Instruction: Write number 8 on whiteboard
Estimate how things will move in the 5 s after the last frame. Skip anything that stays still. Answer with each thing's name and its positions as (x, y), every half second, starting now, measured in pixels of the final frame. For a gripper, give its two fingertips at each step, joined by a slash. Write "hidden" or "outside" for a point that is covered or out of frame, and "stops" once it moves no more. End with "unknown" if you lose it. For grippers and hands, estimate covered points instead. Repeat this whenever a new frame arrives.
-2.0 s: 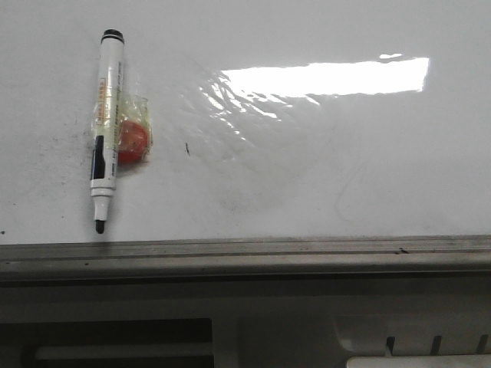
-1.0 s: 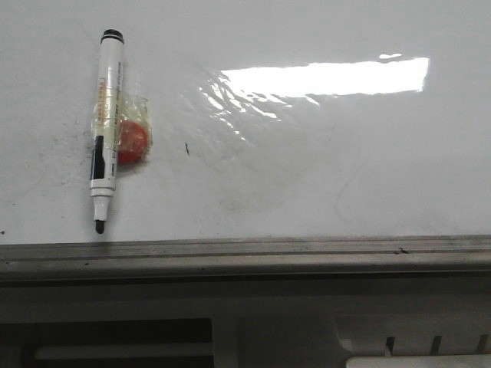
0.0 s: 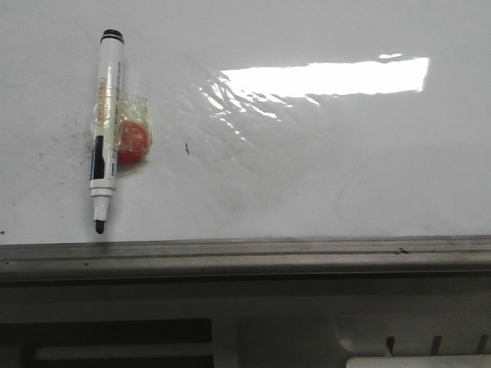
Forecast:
white marker with taped red magnet: (110, 132) (110, 132) (110, 132) (110, 132) (110, 132) (110, 132) (110, 132) (113, 131) (132, 142) (228, 93) (209, 57)
left gripper: outside outside outside outside outside outside (124, 151)/(106, 153) (133, 145)/(117, 149) (142, 172)/(125, 167) (215, 141)/(195, 116) (196, 101)/(176, 69)
right gripper: outside outside outside outside outside outside outside outside outside (426, 29)/(469, 28) (219, 57)/(261, 52)

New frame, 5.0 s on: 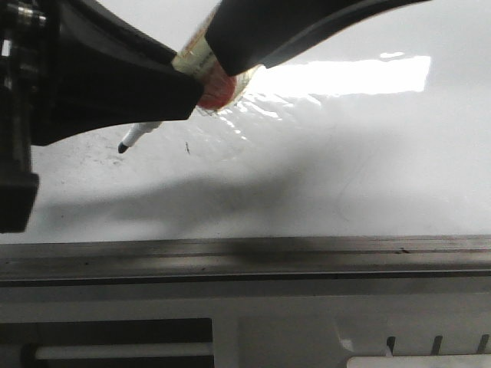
white marker with taped red magnet: (209, 57) (180, 51) (179, 52) (179, 56) (180, 57) hidden (259, 22) (241, 0) (229, 0) (232, 74) (235, 83)
left gripper: (196, 101)/(176, 69) (163, 103)/(146, 65) (163, 106)/(146, 67) (110, 90)/(90, 47) (32, 61)/(8, 11) outside outside outside outside (181, 150)/(143, 96) (216, 152)/(196, 125)
right gripper: (219, 57)/(261, 52) (203, 29)/(249, 29) (189, 25)/(231, 29) (183, 37)/(218, 41) (186, 36)/(221, 41) outside (281, 0)/(307, 6) outside outside (238, 48)/(272, 48) (241, 59)/(276, 58)

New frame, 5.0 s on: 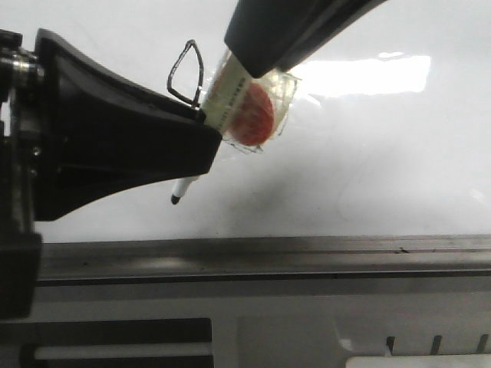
white marker with taped red magnet: (235, 83) (221, 82) (125, 94) (58, 105) (62, 108) (65, 110) stops
left gripper: (216, 152)/(196, 125) (209, 148)/(190, 125) (124, 142)/(106, 131) (63, 135)/(42, 136) (68, 125)/(35, 137) (71, 117)/(29, 138) outside outside outside outside outside
right gripper: (241, 59)/(276, 58) (215, 51)/(280, 51) (214, 50)/(286, 49) (220, 50)/(289, 49) (227, 50)/(286, 50) (233, 50)/(283, 51) outside outside outside outside outside

